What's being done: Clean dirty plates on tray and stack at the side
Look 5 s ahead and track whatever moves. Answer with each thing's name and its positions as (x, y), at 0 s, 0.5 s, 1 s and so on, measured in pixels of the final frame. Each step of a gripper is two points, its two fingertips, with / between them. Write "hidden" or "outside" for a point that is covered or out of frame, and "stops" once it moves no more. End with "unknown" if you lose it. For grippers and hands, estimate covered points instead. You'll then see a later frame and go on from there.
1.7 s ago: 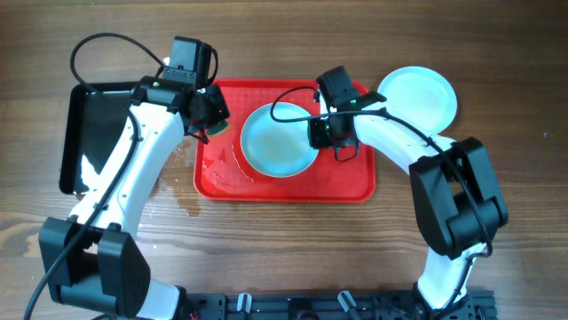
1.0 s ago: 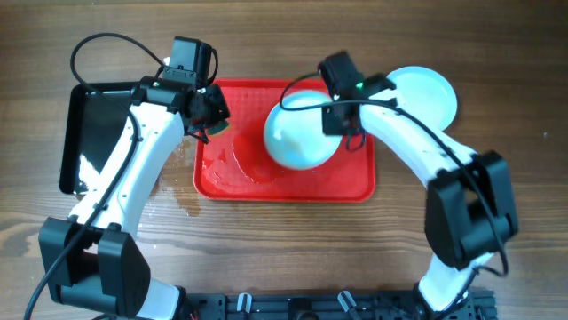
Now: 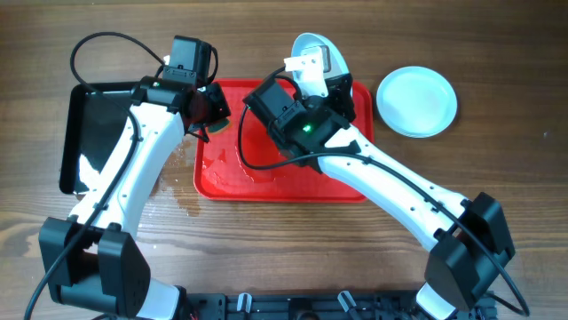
light blue plate: (321, 69) (311, 75) (364, 69) (423, 73) (419, 92) (417, 99) stops
green and orange sponge: (216, 122) (216, 122) (216, 122) (216, 121) (217, 122) (214, 115) (157, 117) (126, 149) stops
robot's left gripper: (211, 109)/(211, 109) (211, 109)/(211, 109) (211, 111)/(211, 111) (211, 108)/(212, 108) (212, 111)/(212, 111) (212, 105)/(212, 105) (144, 106)/(144, 106) (106, 150)/(108, 148) (111, 143)/(115, 136) (116, 133)/(117, 133) (119, 142)/(119, 142)
robot's right gripper: (348, 76)/(349, 76) (344, 79)/(344, 79) (403, 81)/(403, 81) (471, 96)/(472, 97) (450, 91)/(459, 104) (383, 92)/(400, 106) (306, 110)/(343, 119) (296, 116)/(333, 126) stops

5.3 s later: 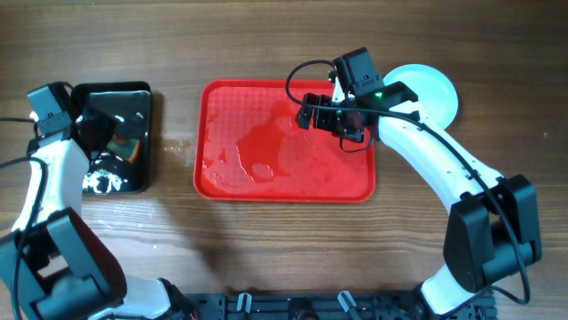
robot's left gripper: (103, 129)/(103, 129) (117, 147)/(117, 147) (110, 145)/(110, 145) (120, 156)/(120, 156) (103, 139)/(120, 111) (110, 138)/(130, 104) stops
robot's right gripper: (297, 119)/(334, 128) (297, 119)/(334, 128) (297, 118)/(334, 128) (297, 119)/(334, 128) (298, 122)/(336, 132) (325, 126)/(371, 131) (325, 152)/(373, 148) (333, 161)/(382, 157) (360, 125)/(409, 123) (371, 158)/(411, 150) (382, 170)/(421, 163)

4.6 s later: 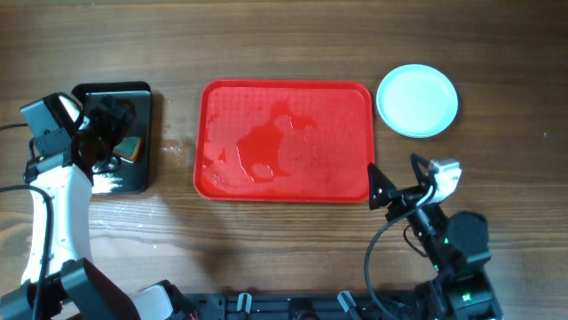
robot's left gripper: (110, 138)/(130, 104) (110, 138)/(130, 104) (110, 138)/(130, 104) (110, 138)/(130, 104) (110, 138)/(130, 104) (110, 138)/(130, 104) (108, 157)/(130, 122) (134, 159)/(158, 132) (149, 160)/(179, 145) (147, 172)/(187, 168) (136, 180)/(177, 170)
robot's right gripper: (371, 164)/(411, 155) (387, 169)/(426, 162) (408, 162)/(450, 162) (405, 164)/(454, 160) stops

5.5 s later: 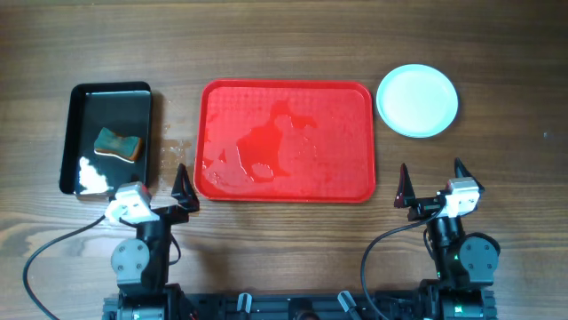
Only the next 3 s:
robot's left gripper: (136, 175)/(179, 168) (140, 173)/(185, 169) (145, 172)/(190, 169) (145, 172)/(190, 169) (145, 171)/(193, 171) stops

